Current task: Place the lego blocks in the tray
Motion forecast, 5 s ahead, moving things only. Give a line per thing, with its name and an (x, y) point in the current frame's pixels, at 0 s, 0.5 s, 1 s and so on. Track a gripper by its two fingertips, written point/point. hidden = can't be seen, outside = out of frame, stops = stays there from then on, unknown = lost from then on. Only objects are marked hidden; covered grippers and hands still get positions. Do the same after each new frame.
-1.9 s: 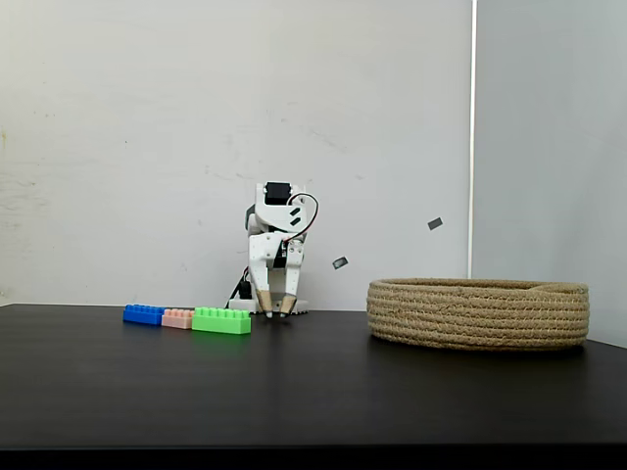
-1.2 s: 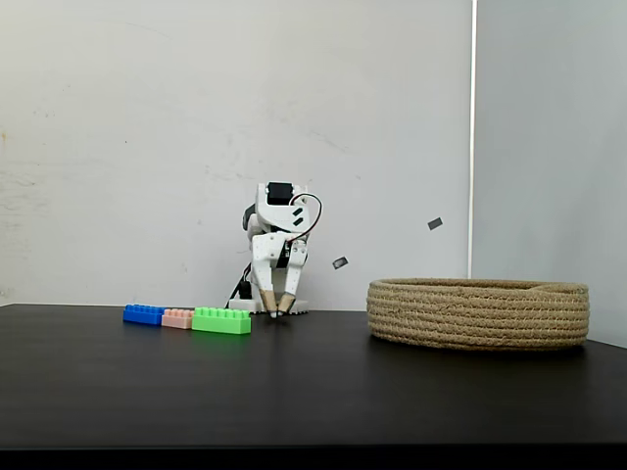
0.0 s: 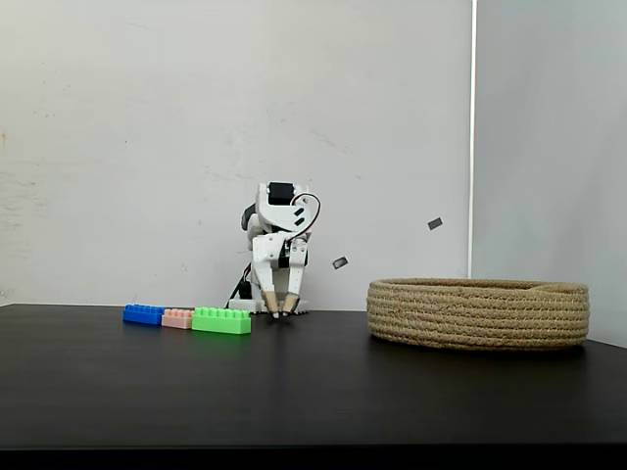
green lego block: (221, 320) (221, 320) (221, 320) (221, 320) (221, 320) (221, 320) (221, 320) (221, 320) (224, 320) (227, 319) (308, 283)
gripper: (278, 312)/(280, 312) (278, 305)/(297, 300) (250, 288)/(272, 280) (226, 284)/(236, 277) (223, 288)/(225, 285) (214, 289)/(211, 287) (216, 295)/(211, 295) (218, 311)/(211, 315) (226, 320)/(221, 325) (228, 323)/(227, 324) (244, 262)/(247, 261)

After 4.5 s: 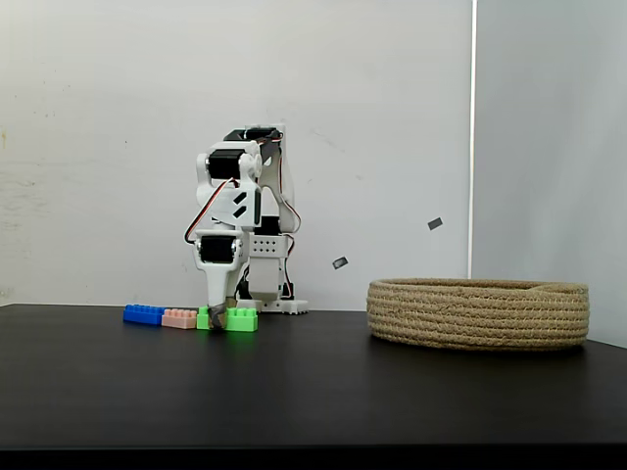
green lego block: (227, 319) (308, 283) (388, 247) (503, 302) hidden hidden hidden hidden hidden hidden hidden
pink lego block: (179, 318) (178, 318) (177, 318) (176, 318) (176, 318) (176, 318) (176, 318) (176, 318) (183, 317) (284, 277) (385, 236)
gripper: (228, 323)/(227, 324) (244, 262)/(247, 261) (384, 210)/(393, 206) (416, 230)/(460, 209) (241, 248)/(264, 234) (175, 283)/(161, 282) (181, 292)/(165, 294) (188, 311)/(173, 315) (193, 320)/(188, 322) (217, 282)/(216, 281) (379, 223)/(387, 218)

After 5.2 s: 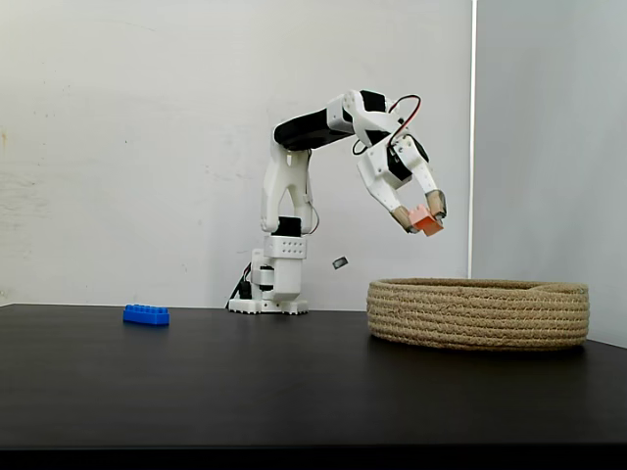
blue lego block: (145, 314) (145, 314) (145, 314) (145, 314) (149, 312) (158, 306) (237, 209) (436, 194) hidden hidden hidden
gripper: (411, 234)/(422, 228) (357, 229)/(399, 205) (174, 267)/(160, 261) (156, 298)/(132, 303) (168, 315)/(149, 321) (168, 309)/(163, 311) (241, 223)/(242, 220) (427, 210)/(437, 203) (398, 224)/(424, 210) (275, 271)/(275, 271) (270, 307)/(270, 307)

